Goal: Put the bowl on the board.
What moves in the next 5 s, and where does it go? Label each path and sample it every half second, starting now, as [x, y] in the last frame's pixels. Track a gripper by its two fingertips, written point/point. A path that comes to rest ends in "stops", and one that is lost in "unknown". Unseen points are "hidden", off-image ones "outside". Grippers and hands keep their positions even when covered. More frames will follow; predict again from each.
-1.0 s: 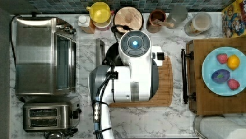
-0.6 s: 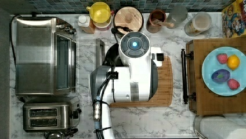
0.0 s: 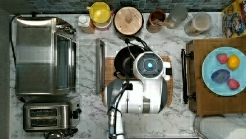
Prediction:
black bowl: [130, 61] [145, 79] [159, 83] [157, 81] stops
gripper: [146, 74]/[143, 71] [158, 93]/[156, 90] [167, 98]/[166, 94] [166, 94]/[165, 91] [164, 98]/[162, 92] [165, 100]/[162, 90] [166, 100]/[163, 90] [163, 100]/[161, 91] stops

